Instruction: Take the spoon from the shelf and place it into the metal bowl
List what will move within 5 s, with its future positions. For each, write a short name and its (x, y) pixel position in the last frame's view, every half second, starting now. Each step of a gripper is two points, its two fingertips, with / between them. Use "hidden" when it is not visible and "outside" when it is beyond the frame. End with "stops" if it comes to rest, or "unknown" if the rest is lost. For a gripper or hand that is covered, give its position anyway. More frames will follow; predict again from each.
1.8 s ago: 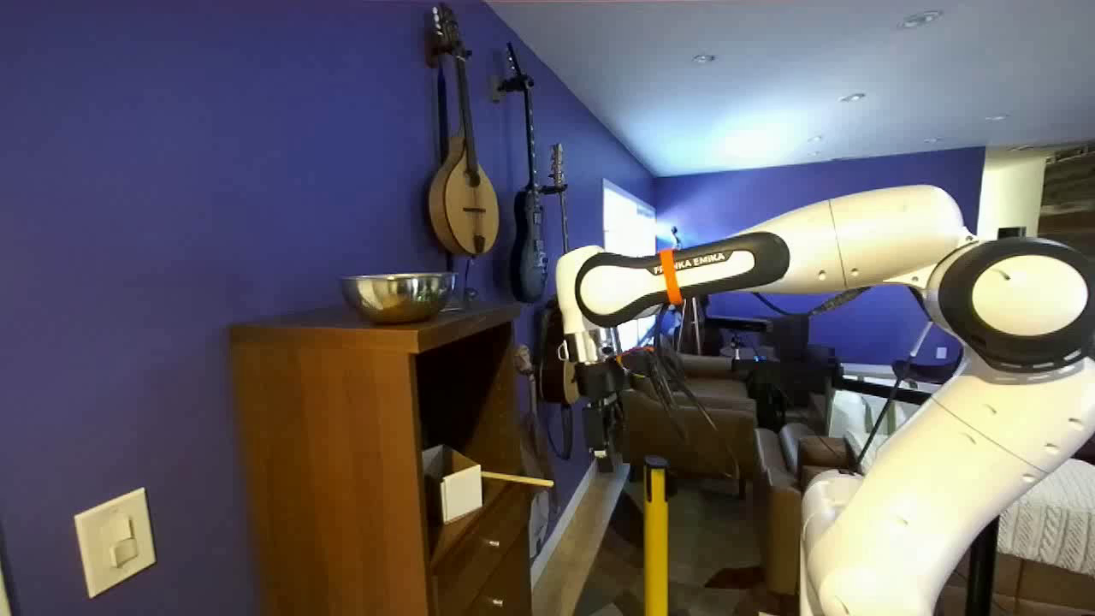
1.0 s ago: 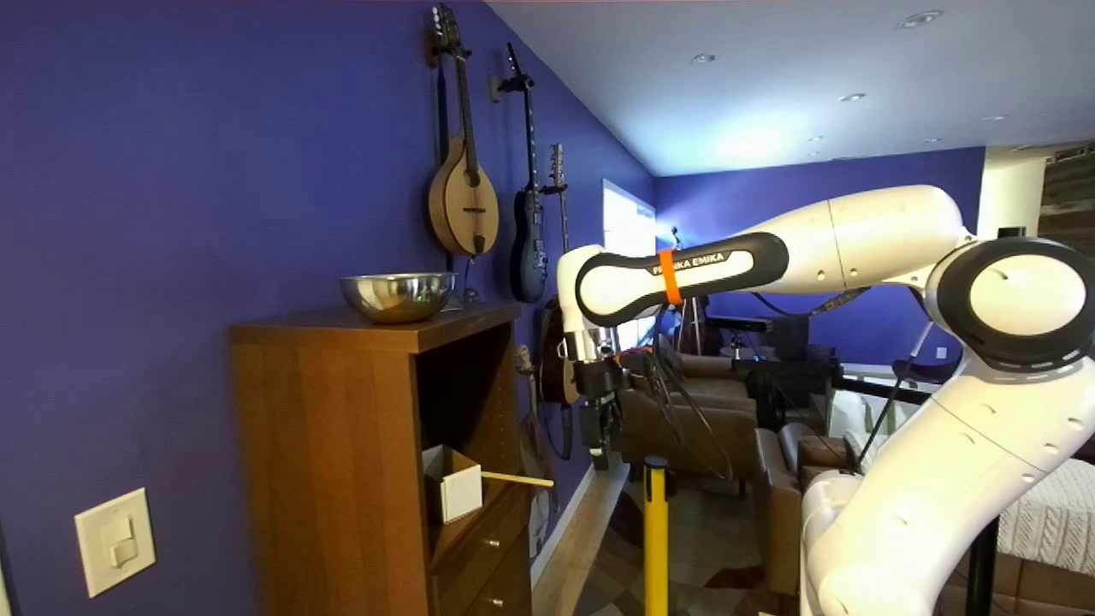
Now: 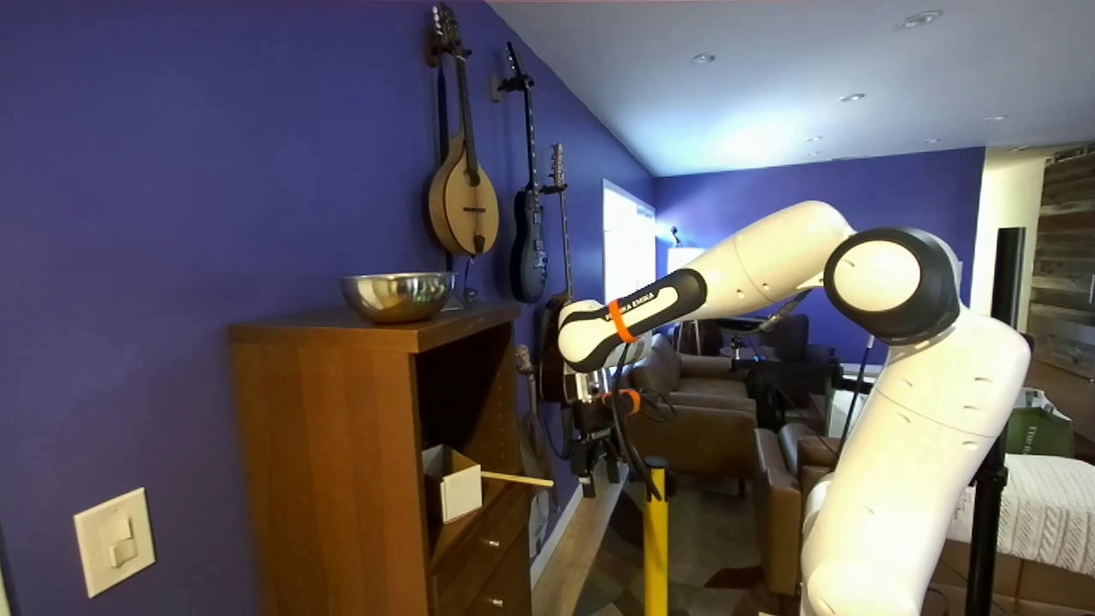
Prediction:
wooden spoon: (491, 476) (491, 476) (491, 476) (491, 476) (491, 476) (491, 476) (492, 469) (498, 455) (518, 435) (530, 430) (541, 424)
gripper: (616, 482)/(593, 496) (569, 469)/(536, 467) (541, 453)/(507, 445) (575, 469)/(545, 478) (568, 474)/(542, 486) (551, 487)/(538, 493) (538, 486)/(534, 488) (552, 464)/(548, 465) (576, 445)/(572, 446) (585, 443)/(583, 444) (621, 435)/(622, 435)

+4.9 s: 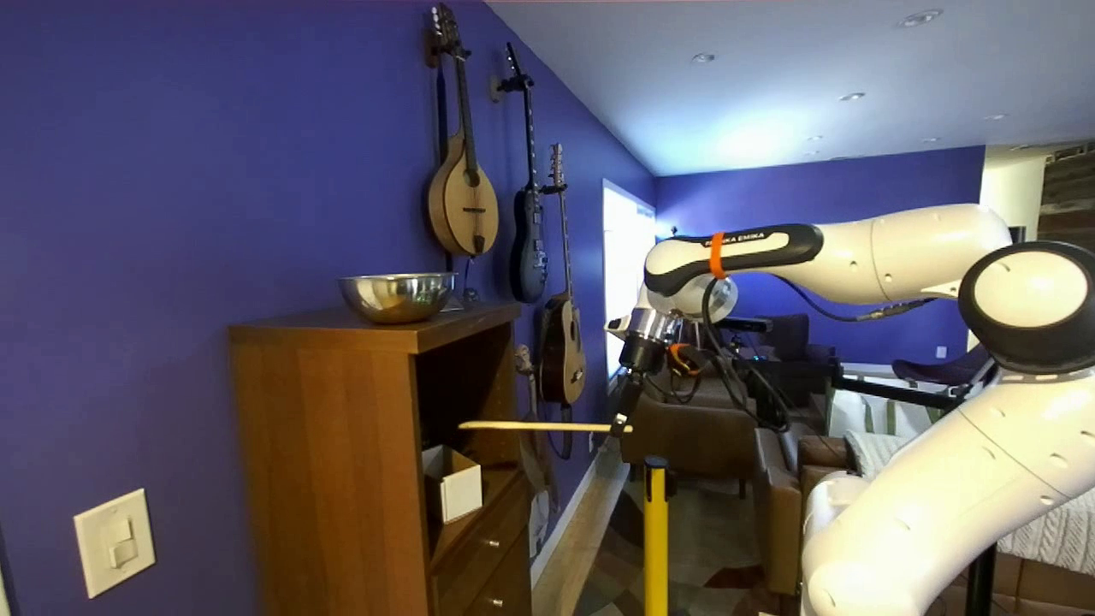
wooden spoon: (541, 426) (541, 410) (513, 355) (477, 294) (444, 243) (439, 190) (422, 173) (395, 167) (381, 185) (369, 202) (362, 219)
gripper: (615, 437)/(616, 437) (629, 433)/(633, 432) (599, 389)/(605, 387) (557, 363)/(560, 359) (513, 293)/(514, 289) (489, 245)/(488, 241) (476, 218)/(473, 215) (433, 233)/(429, 232) (431, 243)/(427, 242) (422, 250)/(418, 250) (416, 266)/(412, 266)

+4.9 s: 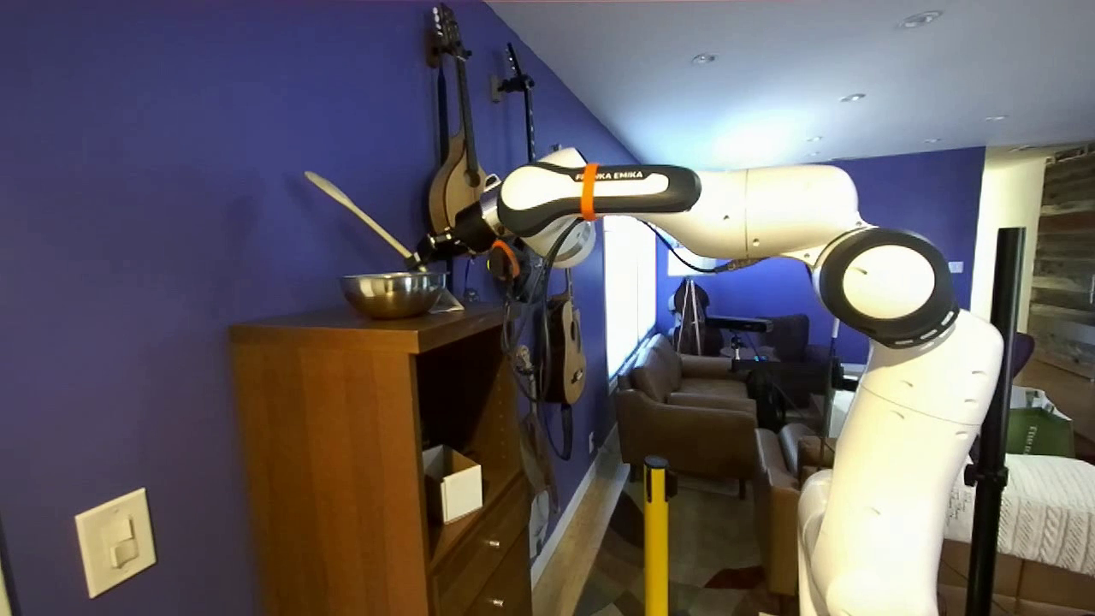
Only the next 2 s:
wooden spoon: (363, 216) (355, 240) (347, 264) (339, 277) (332, 282)
gripper: (417, 264)/(412, 264) (417, 272)/(413, 273) (426, 269)/(416, 269) (437, 266)/(414, 265) (446, 240)/(420, 235)

